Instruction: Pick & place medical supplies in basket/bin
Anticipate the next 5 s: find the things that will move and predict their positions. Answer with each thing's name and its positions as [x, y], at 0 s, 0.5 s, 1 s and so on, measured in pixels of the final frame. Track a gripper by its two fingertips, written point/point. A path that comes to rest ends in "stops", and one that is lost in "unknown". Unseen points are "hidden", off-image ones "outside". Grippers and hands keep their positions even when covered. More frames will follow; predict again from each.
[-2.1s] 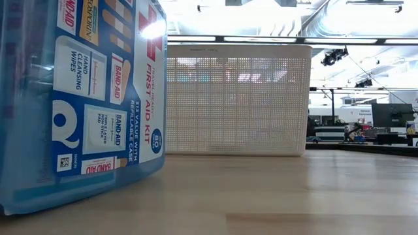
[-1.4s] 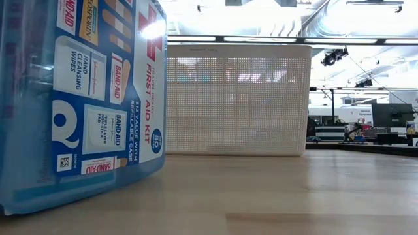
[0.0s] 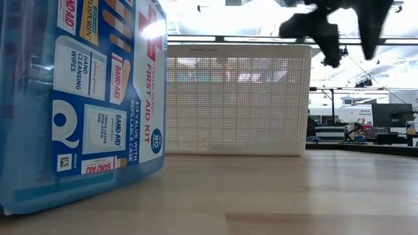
robot's left gripper: outside outside [73, 3]/outside [77, 23]/outside [74, 60]/[149, 35] [68, 80]/[145, 61] [87, 77]/[126, 68] outside outside outside outside
robot's right gripper: [365, 61]/[336, 70] [390, 57]/[363, 69] [369, 23]/[346, 43] [355, 13]/[333, 34] [353, 12]/[332, 33] [351, 11]/[331, 31] [347, 10]/[329, 30] [343, 14]/[326, 31] [363, 33]/[347, 46] [400, 23]/[380, 40] [397, 6]/[381, 26]

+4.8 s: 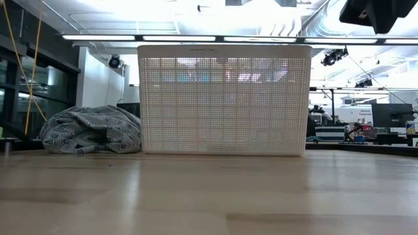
blue first aid kit: hidden hidden [217, 1] [208, 37] [212, 61] [212, 76] [202, 90] [185, 102] [179, 120] stops
robot's left gripper: outside outside outside [206, 41]/[216, 35] [213, 59]/[222, 52] [211, 74]/[222, 66] [199, 86]/[210, 80] [194, 97]/[206, 92] [196, 112]/[209, 107] [190, 115]/[207, 109] [191, 113]/[207, 107]
robot's right gripper: [401, 16]/[383, 34] outside/[393, 21] outside outside/[404, 23] outside/[404, 23] [411, 7]/[398, 24] [404, 6]/[393, 23] outside/[390, 17] outside/[390, 13] stops

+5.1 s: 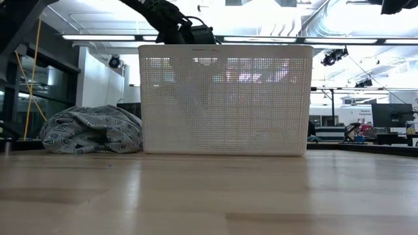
robot's left gripper: [191, 113]/[207, 107] [197, 111]/[213, 104] [199, 111]/[214, 104] [201, 109]/[216, 102] [213, 103]/[229, 92] [212, 104]/[231, 91] [218, 74]/[237, 59] [222, 68]/[242, 52] [223, 5]/outside outside outside
robot's right gripper: outside/[389, 13] outside/[383, 14] outside/[382, 14] outside/[380, 15] outside/[380, 15] outside/[380, 15] outside/[381, 15] outside/[380, 16] [372, 2]/[363, 17] [343, 12]/[340, 24] outside

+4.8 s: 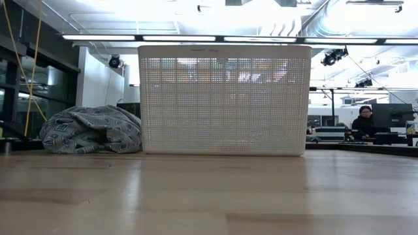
robot's left gripper: outside outside outside outside outside [84, 16]/outside [88, 27]/outside [90, 33]/outside [91, 37]/outside [102, 41]/outside [110, 34]/outside
robot's right gripper: outside outside outside outside outside outside outside outside outside/[361, 18] [366, 14]/[353, 31] [365, 15]/[352, 32]

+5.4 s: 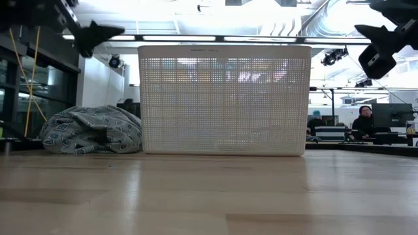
robot's left gripper: [125, 28]/outside [123, 49]/[106, 9] [120, 64]/[100, 26] [119, 75]/[103, 40] [118, 80]/[103, 45] [117, 86]/[105, 54] [118, 87]/[107, 56] [118, 87]/[107, 56] [117, 86]/[107, 55] [111, 90]/[100, 61] [108, 90]/[97, 61]
robot's right gripper: [371, 6]/[357, 24] outside/[358, 15] [369, 1]/[354, 18] [357, 13]/[344, 28] [344, 25]/[333, 37] [338, 41]/[328, 52] [337, 40]/[328, 52] [337, 40]/[328, 52] [337, 40]/[328, 51] [340, 43]/[330, 54] [344, 42]/[334, 53]

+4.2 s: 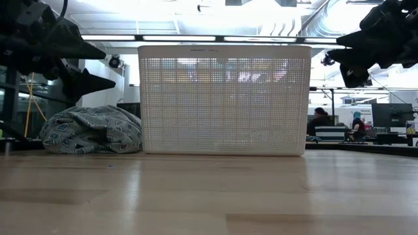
robot's left gripper: [115, 85]/[104, 54] [108, 96]/[97, 69] [109, 82]/[96, 50] [109, 76]/[95, 42] [108, 67]/[93, 30] stops

